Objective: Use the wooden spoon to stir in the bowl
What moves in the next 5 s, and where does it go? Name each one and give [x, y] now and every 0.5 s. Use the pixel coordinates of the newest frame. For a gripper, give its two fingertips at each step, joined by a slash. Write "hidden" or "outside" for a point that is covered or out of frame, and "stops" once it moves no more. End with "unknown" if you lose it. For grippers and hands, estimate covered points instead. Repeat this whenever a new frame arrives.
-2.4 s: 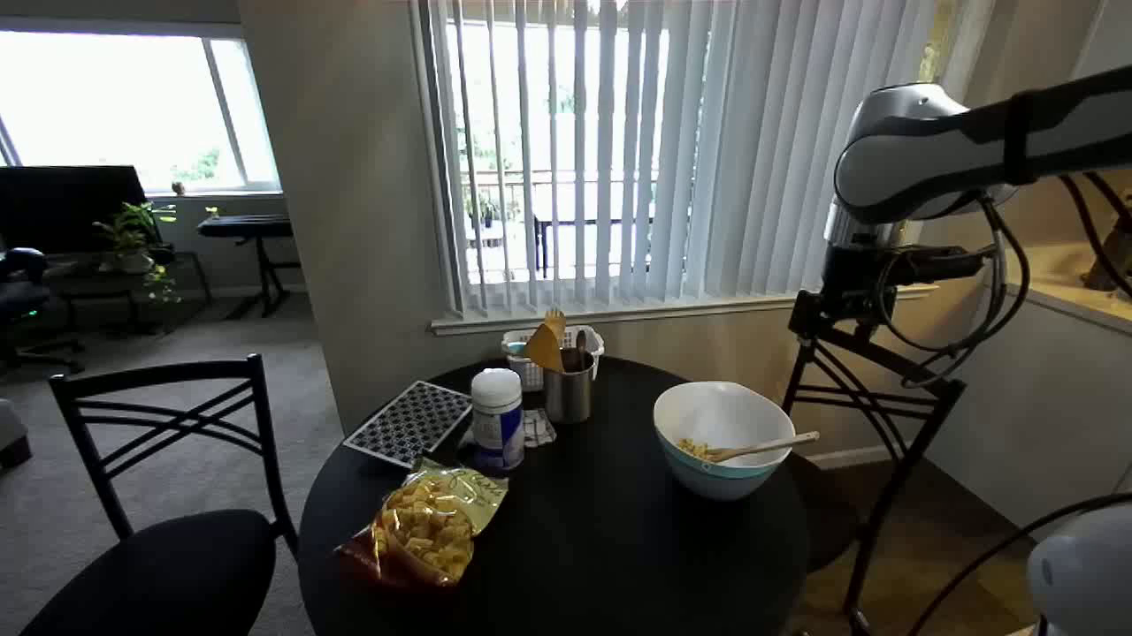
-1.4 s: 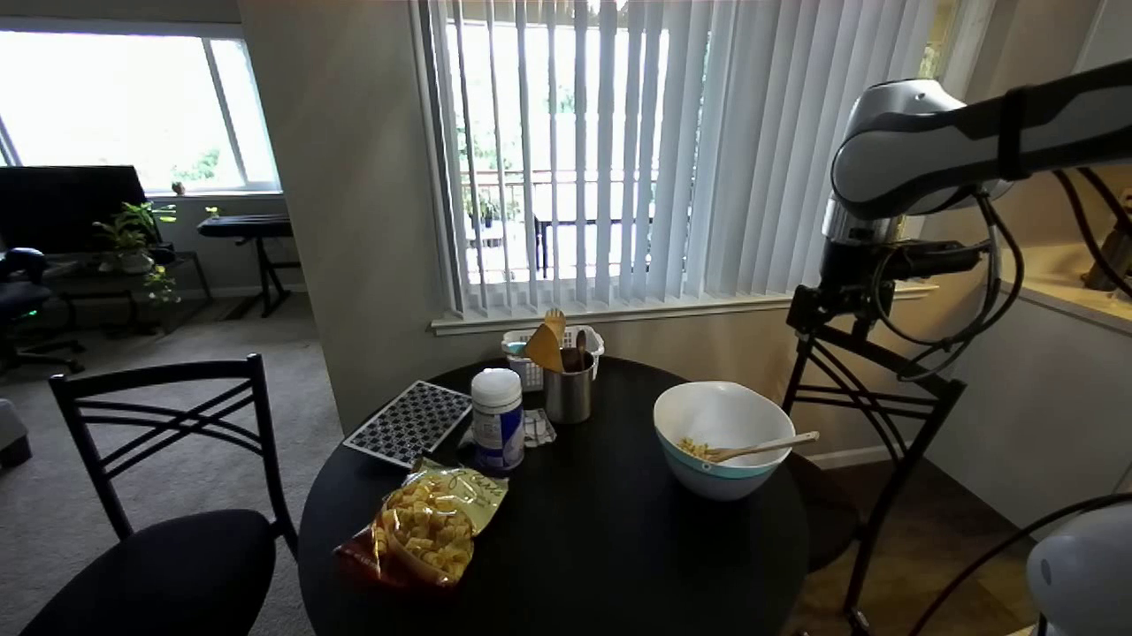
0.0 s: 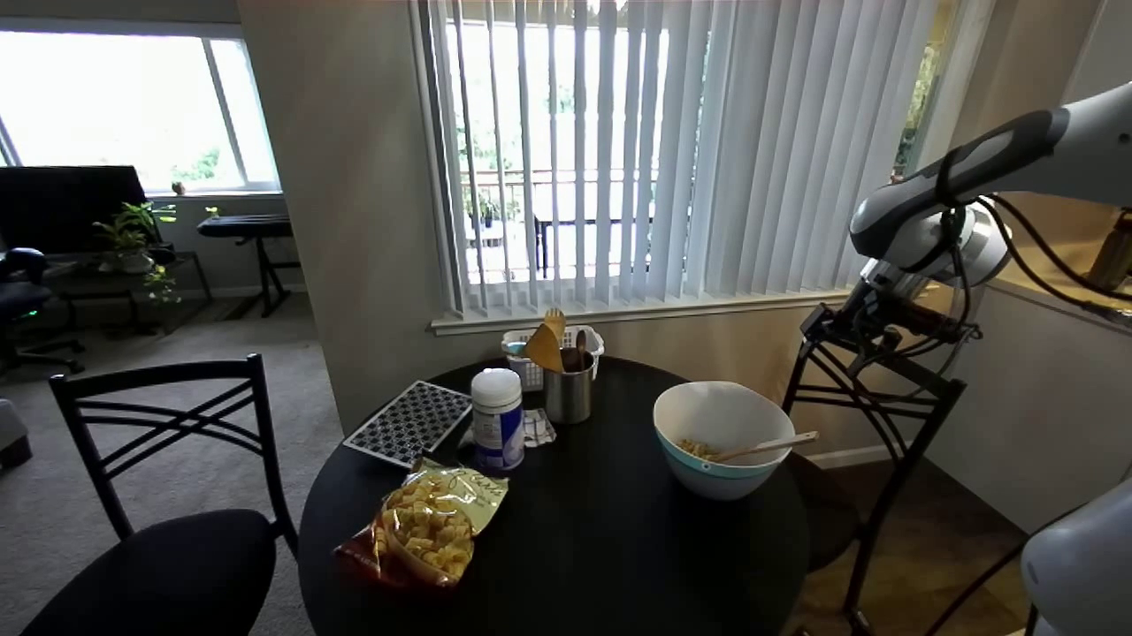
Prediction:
wooden spoon: [755, 449] [755, 449] [755, 449] [755, 449] [755, 449] [755, 449] [754, 445] [755, 439] [770, 424] [783, 412] [790, 405]
gripper: [849, 375]/[805, 359] [823, 406]/[785, 380] [835, 429]/[797, 399] [829, 452]/[790, 421] [829, 462]/[789, 430] [814, 447]/[790, 429] [803, 437]/[795, 431] [794, 420]/[789, 416] [799, 397]/[793, 395] [799, 364]/[792, 363] [809, 352]/[803, 352]

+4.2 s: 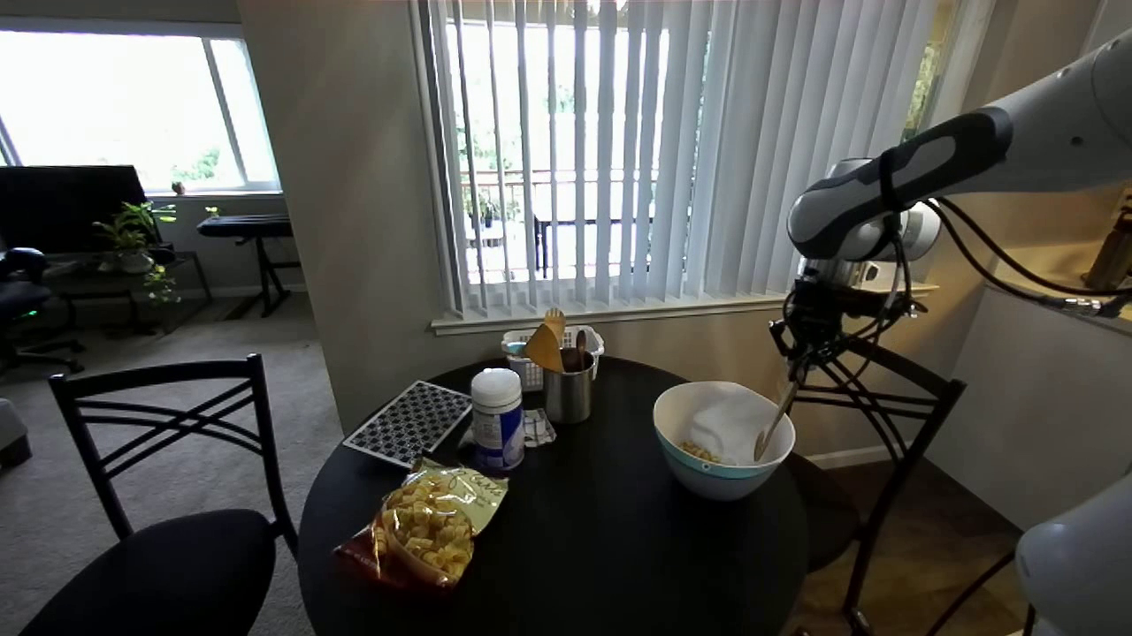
wooden spoon: [778, 417] [786, 409] [791, 403] [782, 408] [771, 421] [756, 427] [741, 433] [723, 431] [710, 415] [724, 394] [740, 408]
gripper: [801, 382]/[794, 380] [807, 358]/[800, 358] [806, 351]/[799, 351] [797, 356]/[791, 356] [781, 371]/[775, 372] [773, 385]/[768, 387] [762, 396]/[757, 398] [735, 393]/[731, 395] [722, 366]/[718, 367] [742, 345]/[738, 347] [767, 351]/[763, 353]

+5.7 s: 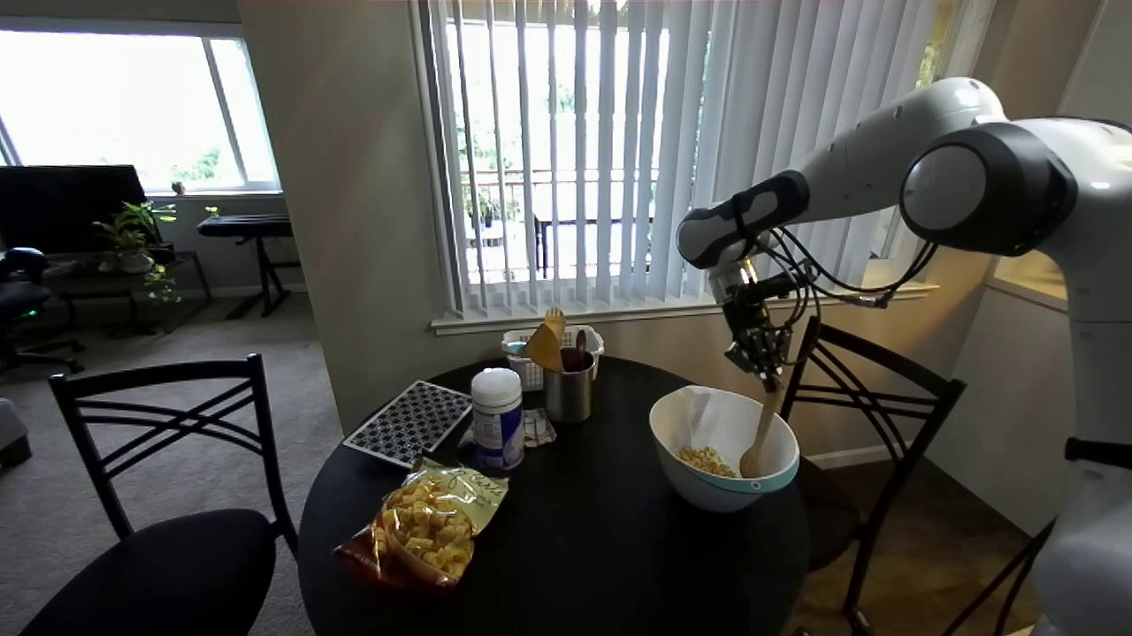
wooden spoon: [762, 433] [748, 440] [734, 447] [725, 443] [715, 438] [703, 432] [692, 427] [684, 420] [705, 413] [718, 413] [735, 420]
gripper: [779, 390]/[775, 391] [770, 404]/[765, 406] [752, 409]/[747, 411] [737, 404]/[732, 406] [725, 398]/[720, 400] [704, 392]/[699, 394] [686, 384]/[682, 386] [674, 372]/[670, 374] [692, 350]/[687, 352] [711, 349]/[706, 351] [718, 353]/[714, 355]

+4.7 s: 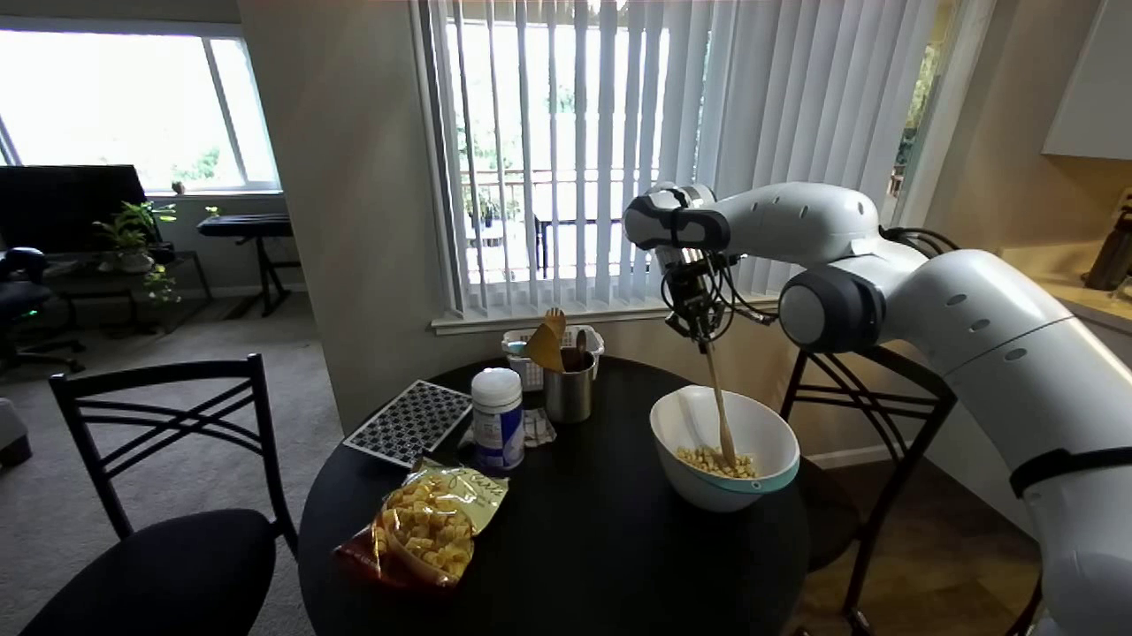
wooden spoon: [722, 415] [742, 422] [746, 421] [740, 425] [726, 429] [694, 423] [677, 413] [697, 410] [725, 415] [718, 422] [709, 427]
yellow snack pieces: [716, 465] [715, 465] [714, 465] [712, 465] [708, 465] [713, 465] [715, 465] [726, 456] [743, 459] [734, 464] [727, 468]
gripper: [712, 352]/[707, 353] [726, 356]/[722, 357] [737, 358]/[732, 360] [732, 364]/[728, 366] [721, 372]/[716, 374] [694, 379]/[690, 380] [677, 370]/[672, 372] [684, 352]/[680, 354] [704, 350]/[700, 352] [713, 366]/[709, 368] [701, 380]/[696, 382]

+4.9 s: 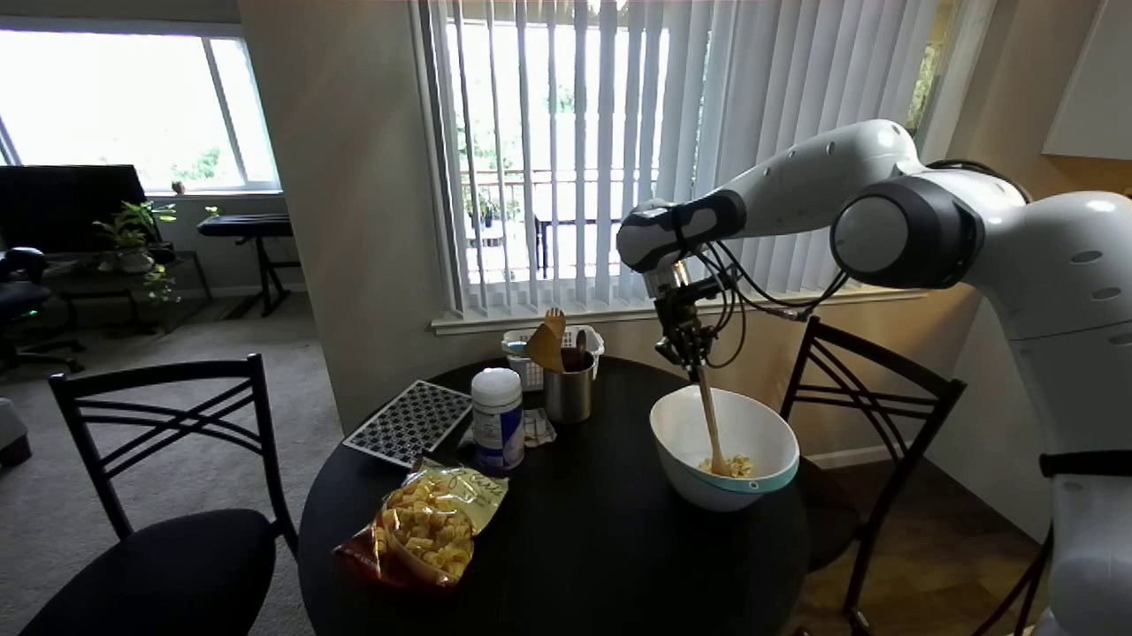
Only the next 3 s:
wooden spoon: [711, 428] [698, 426] [689, 421] [712, 396] [731, 403] [738, 433] [734, 475]
gripper: [703, 380]/[698, 381] [691, 382]/[687, 384] [675, 370]/[671, 372] [699, 335]/[695, 337] [722, 338]/[718, 340] [735, 362]/[730, 364] [731, 388]/[726, 390]

